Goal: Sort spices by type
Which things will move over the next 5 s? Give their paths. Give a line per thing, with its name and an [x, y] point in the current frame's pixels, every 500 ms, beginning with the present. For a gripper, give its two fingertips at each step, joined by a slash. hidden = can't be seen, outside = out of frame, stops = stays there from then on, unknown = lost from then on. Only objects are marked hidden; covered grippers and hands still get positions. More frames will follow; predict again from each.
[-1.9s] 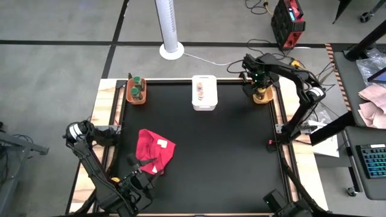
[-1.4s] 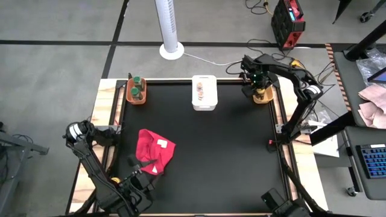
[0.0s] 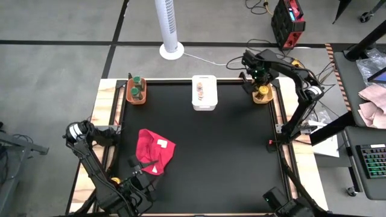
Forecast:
left gripper: [158, 160]/[162, 175] [158, 160]/[162, 175] [158, 160]/[162, 175] [158, 161]/[162, 176] [160, 166]/[162, 183] [174, 178]/[175, 194] [183, 180]/[185, 195] [183, 179]/[184, 195] [181, 181]/[182, 196] [167, 183]/[171, 197] [152, 183]/[157, 196]
right gripper: [267, 84]/[253, 83] [266, 81]/[252, 80] [265, 78]/[251, 76] [256, 81]/[244, 80] [231, 99]/[224, 108] [209, 120]/[209, 134] [199, 131]/[203, 144] [198, 133]/[202, 145] [199, 133]/[202, 145] [200, 133]/[204, 145] [207, 132]/[210, 145]

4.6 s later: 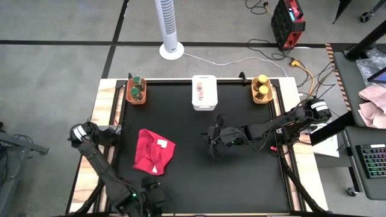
left gripper: [164, 184]/[169, 198] [149, 183]/[154, 196] [134, 183]/[140, 194] [128, 178]/[130, 192] [122, 177]/[124, 191] [116, 175]/[119, 190] [114, 175]/[118, 190] [114, 176]/[118, 189] [114, 178]/[118, 188] [115, 178]/[118, 187] [139, 172]/[141, 181]
right gripper: [201, 133]/[204, 145] [209, 132]/[212, 145] [217, 131]/[220, 144] [217, 136]/[221, 149] [215, 136]/[218, 149] [213, 137]/[217, 149] [213, 137]/[217, 149] [213, 137]/[217, 149] [213, 137]/[217, 149] [213, 137]/[217, 149] [211, 145]/[214, 159]

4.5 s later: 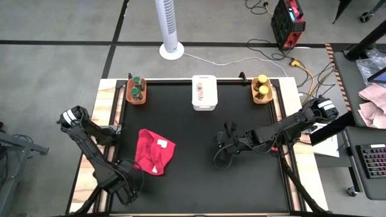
spice jar with yellow lid: hidden hidden hidden [186, 164] [196, 159] [202, 150] [204, 147] [205, 145] [206, 141] [207, 133] [192, 136]
left gripper: [115, 178]/[118, 187] [139, 172]/[141, 181] [162, 166]/[165, 175] [183, 160]/[185, 169] [193, 155]/[195, 164] [199, 146]/[201, 155] [201, 143]/[202, 154] [202, 139]/[203, 152] [194, 146]/[199, 160] [172, 168]/[185, 181] [160, 178]/[176, 191]
right gripper: [213, 137]/[217, 149] [211, 145]/[214, 159] [209, 152]/[212, 168] [206, 157]/[208, 174] [204, 149]/[205, 166] [207, 139]/[206, 156] [207, 139]/[207, 153] [208, 139]/[207, 151] [207, 137]/[206, 147] [205, 133]/[202, 142] [192, 135]/[188, 144]

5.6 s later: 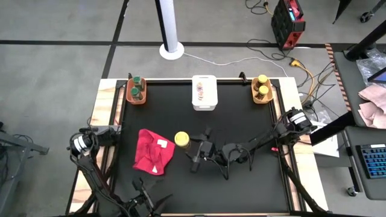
spice jar with yellow lid: [183, 142] [185, 153] [185, 159] [198, 161] [211, 163] [215, 166] [207, 169] [200, 173] [197, 172] stops
left gripper: [157, 181]/[173, 195] [159, 178]/[173, 192] [168, 166]/[174, 183] [181, 171]/[186, 188] [193, 175]/[198, 192] [200, 176]/[204, 193] [199, 170]/[202, 188] [198, 165]/[200, 183] [201, 167]/[201, 177] stops
right gripper: [184, 140]/[181, 149] [186, 150]/[183, 159] [188, 154]/[186, 164] [199, 157]/[197, 167] [210, 160]/[208, 170] [214, 163]/[211, 172] [207, 165]/[205, 175] [200, 168]/[198, 178] [197, 166]/[195, 177] [198, 164]/[196, 180] [203, 162]/[200, 180]

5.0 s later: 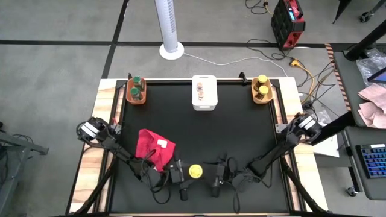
spice jar with yellow lid: [195, 172] [195, 172] [194, 173] [194, 174] [195, 177] [195, 177] [202, 162] [208, 139] [215, 122] [227, 107] [238, 92]
left gripper: [199, 167]/[200, 176] [198, 168]/[199, 177] [197, 168]/[198, 177] [197, 169]/[199, 178] [198, 172]/[199, 181] [198, 172]/[199, 182] [196, 163]/[200, 179] [193, 157]/[200, 173] [188, 157]/[194, 171] [180, 158]/[182, 170] [171, 158]/[171, 169]
right gripper: [202, 162]/[199, 180] [211, 163]/[208, 181] [209, 168]/[209, 186] [207, 171]/[208, 189] [198, 171]/[195, 187] [195, 172]/[194, 183] [201, 159]/[199, 168] [208, 138]/[204, 147] [215, 122]/[211, 130] [228, 107]/[222, 114] [240, 92]/[234, 98]

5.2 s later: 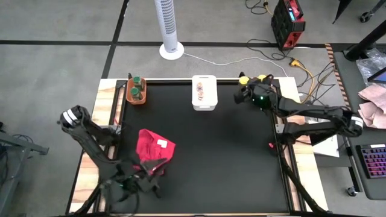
spice jar with yellow lid: [244, 85] [250, 85] stops
left gripper: [167, 159]/[166, 168] [156, 145]/[157, 152] [148, 134]/[150, 139] stops
right gripper: [246, 86]/[239, 91] [252, 85]/[245, 91] [257, 85]/[250, 90] stops

